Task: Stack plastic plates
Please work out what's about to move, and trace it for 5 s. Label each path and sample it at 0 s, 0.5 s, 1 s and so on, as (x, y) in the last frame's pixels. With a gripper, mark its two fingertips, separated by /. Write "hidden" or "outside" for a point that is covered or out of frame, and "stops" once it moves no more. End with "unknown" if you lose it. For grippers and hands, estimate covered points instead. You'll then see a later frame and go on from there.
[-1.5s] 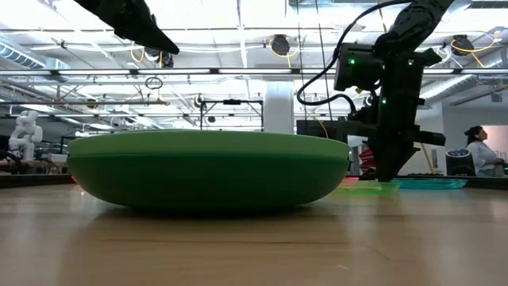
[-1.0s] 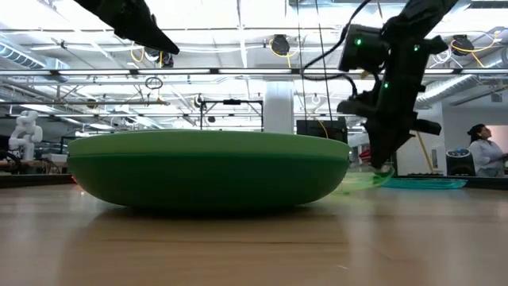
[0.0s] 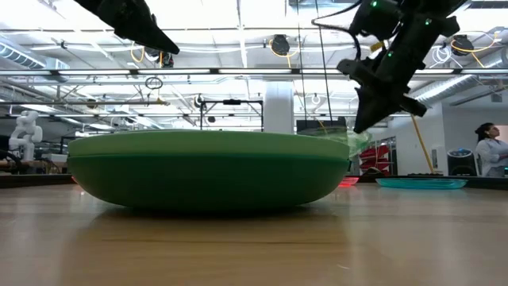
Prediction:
translucent lime green plate: (322, 146) (286, 136) (250, 127) (239, 110) hidden hidden hidden hidden hidden hidden hidden
robot's right gripper: (355, 132)/(355, 132) (316, 108)/(316, 108) (289, 129)/(289, 129) (276, 110)/(276, 110) (273, 125)/(273, 125) (251, 135)/(253, 138) (256, 136)/(263, 143) (275, 121)/(282, 125) (299, 139)/(305, 139) (310, 171)/(316, 169) (305, 175)/(311, 172)

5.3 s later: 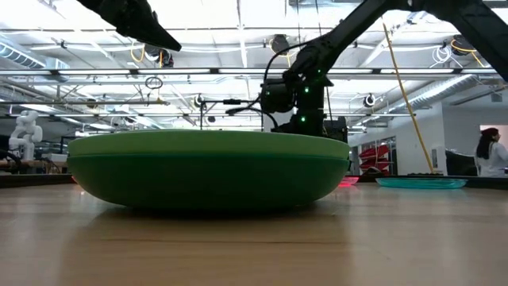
translucent pink plate: (318, 182) (318, 182) (317, 177) (322, 180) (317, 177) hidden hidden hidden (200, 97) hidden hidden
robot's right gripper: (306, 182)/(312, 180) (308, 188)/(314, 185) (311, 188)/(313, 186) (314, 185)/(315, 185) (312, 171)/(312, 171) (304, 159)/(304, 159) (296, 138)/(296, 138) (255, 82)/(255, 82) (203, 78)/(203, 78) (200, 95)/(200, 95) (199, 93)/(201, 96)

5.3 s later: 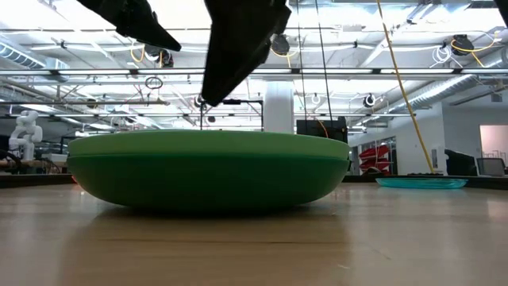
translucent teal plate: (421, 184) (421, 184) (421, 184) (421, 184) (421, 184) (421, 184) (421, 183) (420, 181) (418, 179) (390, 162) (356, 142)
robot's right gripper: (208, 97)/(212, 103) (270, 78)/(269, 79) (305, 99)/(306, 99) (390, 163)/(398, 161) (384, 169)/(393, 166) (388, 178)/(397, 175) (386, 190)/(394, 186) (388, 188)/(393, 186) (391, 187)/(391, 187) (361, 168)/(361, 168) (339, 145)/(339, 145)

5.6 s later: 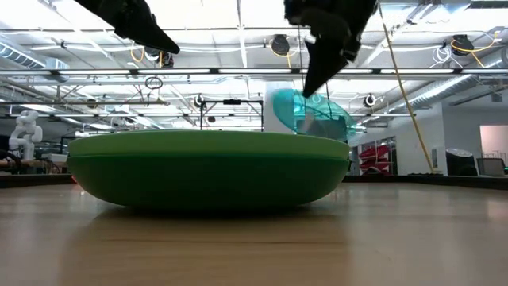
translucent teal plate: (314, 118) (266, 65) (237, 63) (221, 96) (213, 117) hidden hidden hidden hidden hidden hidden
robot's left gripper: (179, 52)/(178, 50) (180, 50)/(179, 48) (181, 49)/(180, 47) (181, 49)/(180, 47) (181, 49)/(180, 48) (181, 49)/(180, 48) (181, 49)/(180, 48) (181, 49)/(180, 47) (172, 73)/(175, 70) (160, 129)/(165, 129) (136, 143)/(142, 143)
robot's right gripper: (307, 98)/(307, 98) (270, 42)/(270, 42) (254, 0)/(254, 0) (240, 59)/(240, 59) (234, 106)/(234, 106) (234, 107)/(234, 107) (237, 107)/(232, 106) (282, 98)/(276, 95) (289, 93)/(288, 91) (285, 97)/(286, 97) (288, 102)/(288, 102)

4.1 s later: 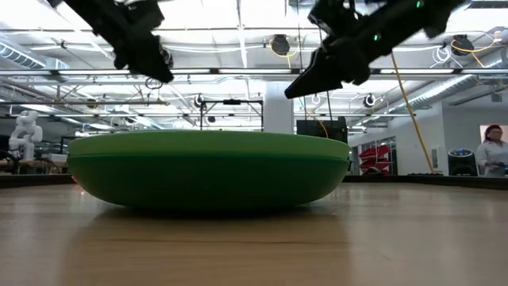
robot's left gripper: (171, 79)/(174, 77) (156, 134)/(161, 134) (135, 143)/(141, 143) (132, 163)/(138, 164) (137, 162)/(143, 162) (131, 168)/(138, 169) (125, 177)/(131, 178) (128, 176)/(134, 177) stops
robot's right gripper: (286, 94)/(286, 93) (285, 97)/(285, 97) (287, 100)/(288, 101) (285, 96)/(285, 96) (288, 103)/(288, 103) stops

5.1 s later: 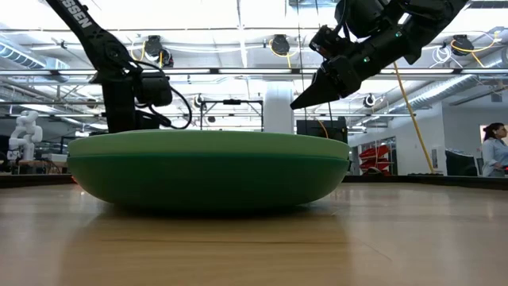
translucent orange plate: (116, 180) (116, 180) (116, 180) hidden hidden hidden hidden hidden (171, 123) (183, 119) (195, 115)
robot's left gripper: (128, 174)/(137, 176) (128, 184)/(136, 187) (129, 183)/(138, 186) (133, 183)/(137, 185) (135, 182)/(138, 184) (137, 183)/(137, 183) (138, 176)/(139, 176) (148, 158)/(148, 158) (178, 116)/(178, 116) (188, 20)/(187, 20) (177, 85)/(176, 85)

